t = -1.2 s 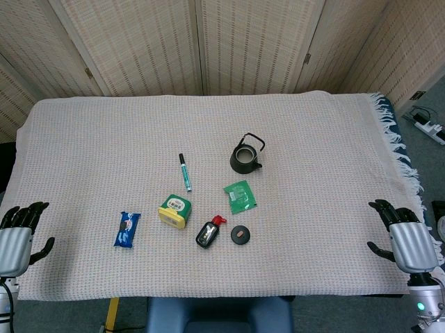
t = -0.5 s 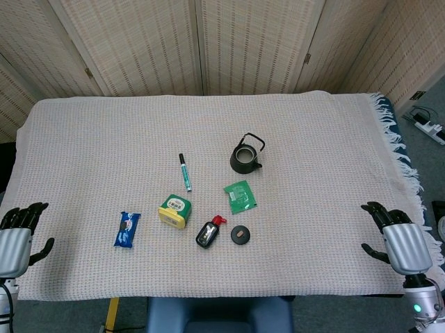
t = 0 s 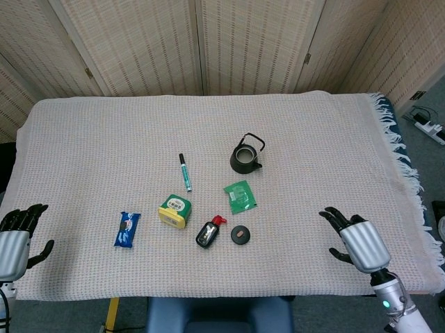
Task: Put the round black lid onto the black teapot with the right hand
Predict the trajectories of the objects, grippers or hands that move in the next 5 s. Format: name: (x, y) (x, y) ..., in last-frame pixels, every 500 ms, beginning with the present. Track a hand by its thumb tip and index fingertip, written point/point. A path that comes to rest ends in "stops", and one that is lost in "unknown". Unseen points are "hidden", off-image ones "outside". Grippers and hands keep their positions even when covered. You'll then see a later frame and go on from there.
round black lid: (241, 234) (241, 234) (241, 234) (241, 234) (241, 234) (241, 234) (244, 221) (250, 183) (245, 156) stops
left robot hand: (52, 241)/(47, 205) (46, 244)/(40, 209) (44, 245)/(38, 211) (43, 246)/(36, 211) (40, 247)/(34, 213) (39, 248)/(32, 214) (38, 248)/(31, 214) (38, 248)/(31, 214) (37, 248)/(30, 215) stops
right robot hand: (330, 249)/(320, 213) (282, 255)/(258, 220) (257, 253)/(232, 224) (250, 250)/(229, 224) (246, 247)/(226, 224) (243, 244)/(226, 224) (247, 231)/(231, 211) (252, 195)/(239, 173) (248, 169)/(236, 149) (246, 161)/(235, 142) (246, 159)/(234, 140)

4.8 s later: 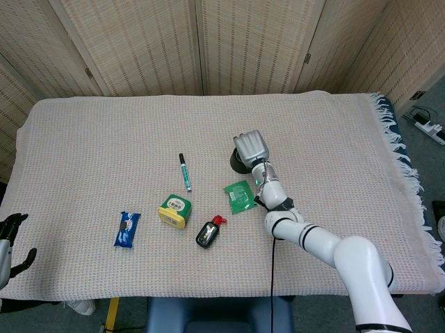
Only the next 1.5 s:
left robot hand: (35, 249)/(28, 215) (34, 250)/(27, 216) (37, 246)/(31, 212) (51, 238)/(47, 205)
right robot hand: (245, 159)/(235, 141) (246, 160)/(233, 138) (248, 161)/(237, 137) (313, 188)/(302, 157)

